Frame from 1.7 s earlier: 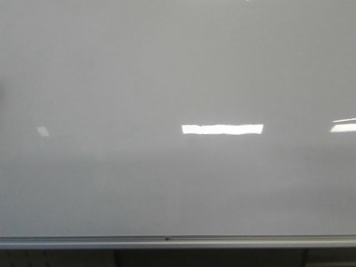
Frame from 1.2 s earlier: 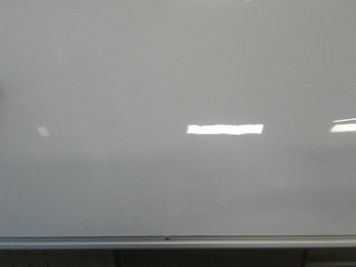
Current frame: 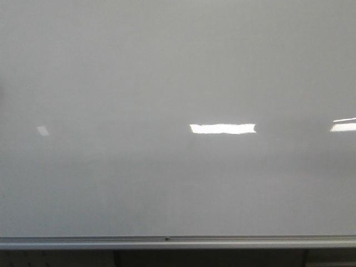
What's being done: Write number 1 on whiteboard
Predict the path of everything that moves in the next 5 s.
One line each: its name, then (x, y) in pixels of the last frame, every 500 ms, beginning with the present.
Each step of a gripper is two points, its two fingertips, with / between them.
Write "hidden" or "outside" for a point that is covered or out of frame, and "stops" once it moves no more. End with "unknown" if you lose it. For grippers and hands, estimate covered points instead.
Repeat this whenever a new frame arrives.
black-capped whiteboard marker with tape: hidden hidden hidden hidden hidden hidden hidden hidden (82, 103) (109, 80) (114, 76)
left gripper: outside outside outside outside outside outside outside outside (71, 143)/(79, 128) (93, 132)/(106, 113) (97, 132)/(111, 110)
right gripper: outside outside outside outside outside outside outside outside outside (249, 0)/(264, 5) (159, 3)/(179, 23)

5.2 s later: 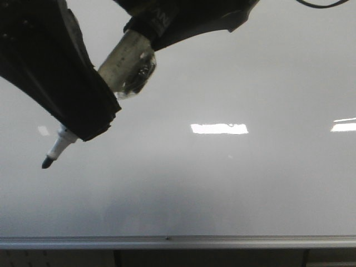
black-capped whiteboard marker with tape: (114, 75) (113, 75) (146, 79) (243, 42) (284, 29) (304, 5) (298, 25) (290, 70) (286, 83) (285, 42) (283, 20)
left gripper: (98, 131)/(112, 110) (97, 131)/(111, 110) (91, 135)/(108, 114) (71, 110)/(84, 92) outside outside outside outside outside outside outside
right gripper: (127, 4)/(149, 38) (126, 16)/(147, 35) (157, 25)/(174, 41) (250, 7)/(261, 12) (299, 1)/(305, 6) outside (300, 6)/(305, 14) (285, 25)/(293, 47) (274, 40)/(285, 71) outside outside

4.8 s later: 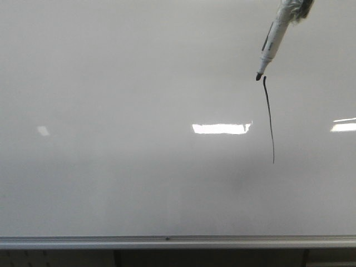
black-capped whiteboard marker with tape: (284, 17) (281, 26) (264, 20) (245, 9) (222, 0) (195, 0) (180, 0) (93, 4) hidden hidden hidden
left gripper: outside (43, 37)/(40, 14) (115, 38)/(97, 24) (206, 40)/(170, 36) (269, 42)/(224, 47) (230, 45)/(209, 51) (213, 43)/(193, 50) (119, 35)/(106, 41) outside outside outside

